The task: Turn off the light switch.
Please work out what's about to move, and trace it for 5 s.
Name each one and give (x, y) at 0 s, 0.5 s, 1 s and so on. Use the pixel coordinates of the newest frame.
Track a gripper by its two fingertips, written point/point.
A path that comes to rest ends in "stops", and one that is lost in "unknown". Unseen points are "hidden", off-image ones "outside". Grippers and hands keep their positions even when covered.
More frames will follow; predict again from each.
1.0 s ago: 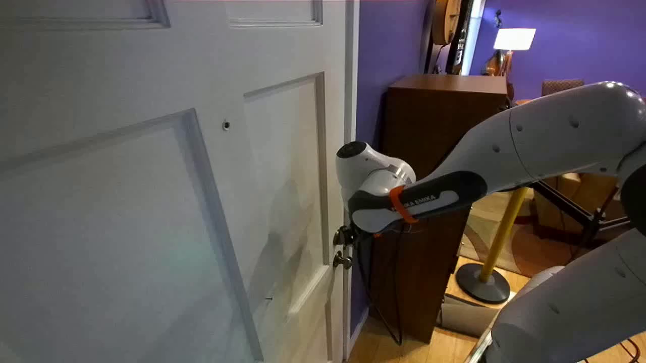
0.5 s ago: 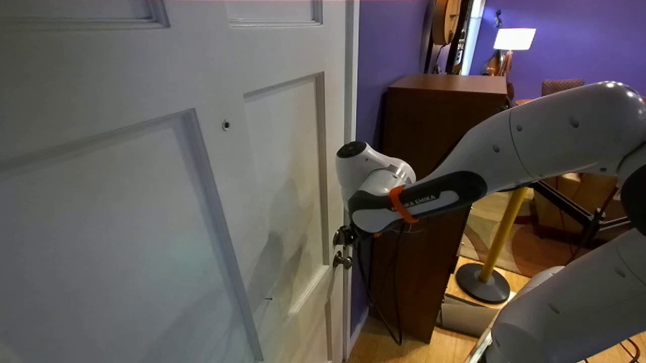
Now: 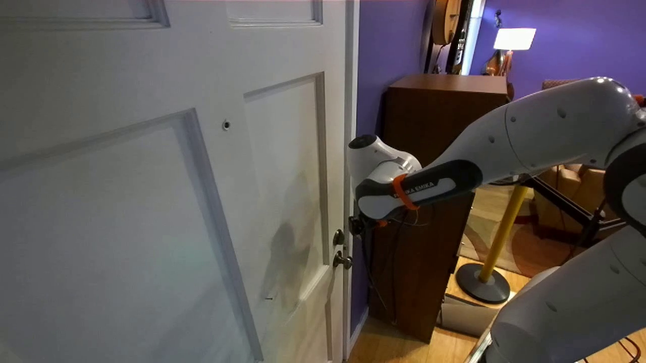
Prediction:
gripper: (385, 226)/(361, 237) (398, 214)/(374, 219) (394, 209)/(372, 207) (394, 209)/(372, 207) (395, 208)/(373, 204) (392, 196)/(372, 190) (390, 188)/(373, 180) (386, 188)/(373, 182) (381, 185)/(377, 183) (376, 177)/(376, 177) (372, 177)/(371, 177)

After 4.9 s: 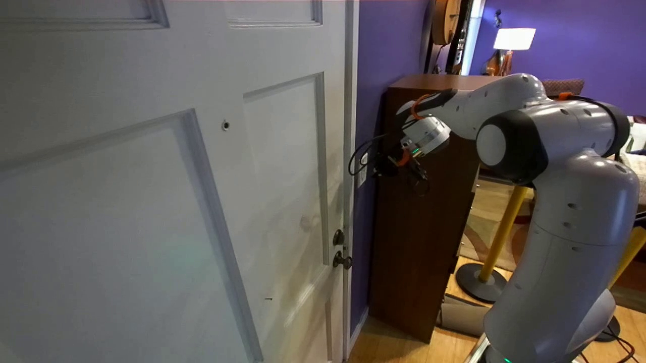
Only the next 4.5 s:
gripper: (372, 177)/(372, 177) (367, 177)/(367, 177) (367, 177)/(367, 177) (366, 176)/(366, 176) (366, 174)/(366, 174) (370, 174)/(370, 174) (378, 175)/(377, 174) (391, 167)/(382, 162) (411, 160)/(393, 151) (426, 153)/(406, 146)

